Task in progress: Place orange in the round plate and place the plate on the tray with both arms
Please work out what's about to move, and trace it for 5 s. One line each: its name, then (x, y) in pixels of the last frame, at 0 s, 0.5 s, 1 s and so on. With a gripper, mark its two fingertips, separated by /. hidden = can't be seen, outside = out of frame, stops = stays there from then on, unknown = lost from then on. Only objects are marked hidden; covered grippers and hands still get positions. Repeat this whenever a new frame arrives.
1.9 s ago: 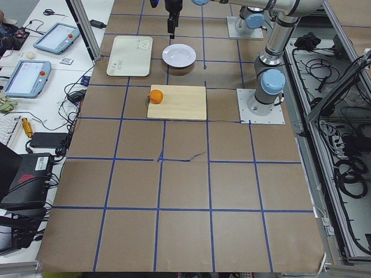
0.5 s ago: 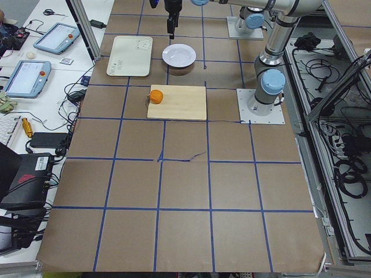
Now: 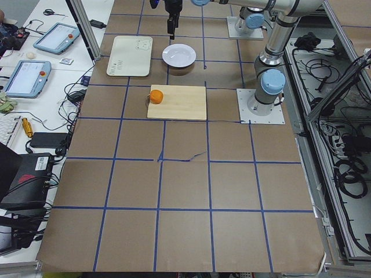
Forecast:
orange: (156, 97) (156, 97) (156, 97) (156, 97) (156, 97) (156, 97) (156, 97) (156, 97) (162, 80) (168, 61) (176, 54)
robot's left gripper: (172, 40)/(176, 29) (173, 40)/(176, 29) (172, 41)/(176, 30) (168, 45)/(172, 34) (160, 62)/(164, 51) (153, 86)/(157, 75) (153, 101)/(159, 91) (155, 102)/(160, 93) (156, 87)/(160, 79) (167, 65)/(168, 58) (180, 56)/(177, 50)

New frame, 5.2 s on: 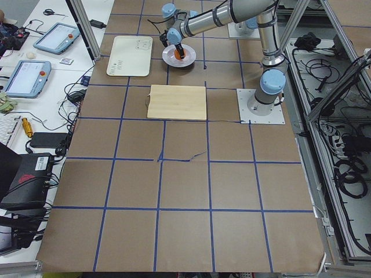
orange: (180, 54) (179, 54) (178, 53) (178, 53) (178, 53) (178, 54) (178, 54) (178, 54) (178, 54) (175, 55) (170, 56)
robot's left gripper: (183, 58)/(179, 52) (178, 57)/(174, 48) (170, 44)/(167, 34) (173, 28)/(175, 16) (176, 33)/(179, 22) (173, 40)/(175, 28) (173, 37)/(176, 25) (171, 38)/(174, 27) (170, 40)/(173, 29) stops
robot's right gripper: outside outside outside (167, 13)/(169, 8) (176, 34)/(178, 31) (179, 46)/(181, 43) (180, 50)/(182, 46) (180, 51)/(182, 48) (181, 52)/(182, 50) (181, 53)/(182, 52) (177, 50)/(178, 49)

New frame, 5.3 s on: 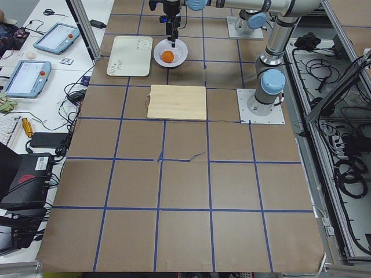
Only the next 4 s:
orange: (168, 57) (150, 52) (133, 48) (130, 49) stops
white round plate: (170, 53) (152, 48) (135, 45) (133, 47) (131, 49) stops
robot's right gripper: (174, 47)/(174, 47) (161, 40)/(161, 40) (140, 41)/(140, 41) (136, 46)/(137, 46) (134, 43)/(137, 42) (135, 28)/(139, 24) (151, 7)/(154, 0) outside outside

